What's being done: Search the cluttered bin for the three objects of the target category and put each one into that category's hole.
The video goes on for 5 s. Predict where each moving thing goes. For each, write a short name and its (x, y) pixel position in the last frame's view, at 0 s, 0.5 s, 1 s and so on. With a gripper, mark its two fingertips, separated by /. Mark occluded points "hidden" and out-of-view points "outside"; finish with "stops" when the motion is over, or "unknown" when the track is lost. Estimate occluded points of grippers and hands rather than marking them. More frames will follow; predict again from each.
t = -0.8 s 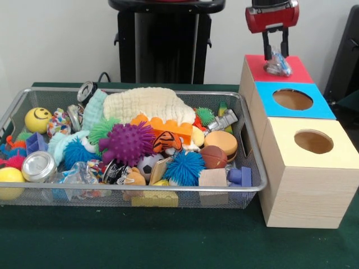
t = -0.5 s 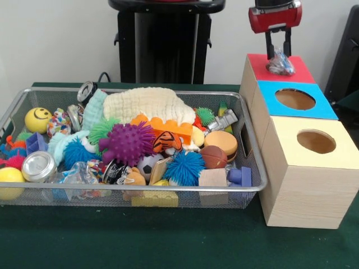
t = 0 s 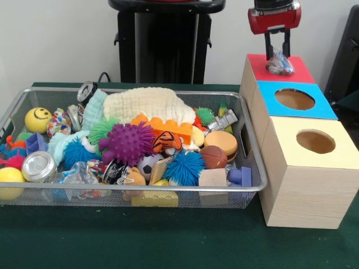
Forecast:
crushed clear plastic bottle: (279, 64) (279, 63) (292, 62) (309, 65) (319, 70) (317, 75) (315, 77) (300, 80) (287, 80) (282, 81) (284, 86)
gripper: (282, 59)/(274, 60) (282, 58)/(274, 59) (291, 55)/(283, 56) (313, 58)/(305, 59) (322, 63)/(313, 64) (317, 68)/(308, 70) (316, 70)/(308, 71) (304, 72)/(296, 73) (289, 73)/(280, 74) (283, 74)/(275, 75) (285, 79)/(277, 79)

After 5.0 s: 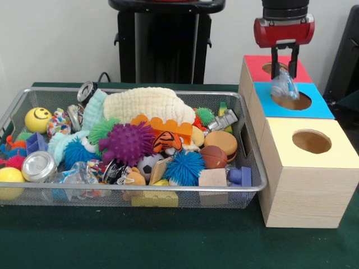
crushed clear plastic bottle: (284, 86) (288, 103) (286, 112) hidden hidden hidden hidden hidden hidden hidden hidden
gripper: (286, 80)/(278, 81) (288, 98)/(281, 98) (287, 108)/(281, 109) (288, 118)/(282, 119) (288, 122)/(282, 123) (288, 122)/(282, 123) (293, 122)/(282, 123) (297, 121)/(280, 124) (296, 94)/(277, 96) (291, 58)/(272, 59) (289, 54)/(269, 55)

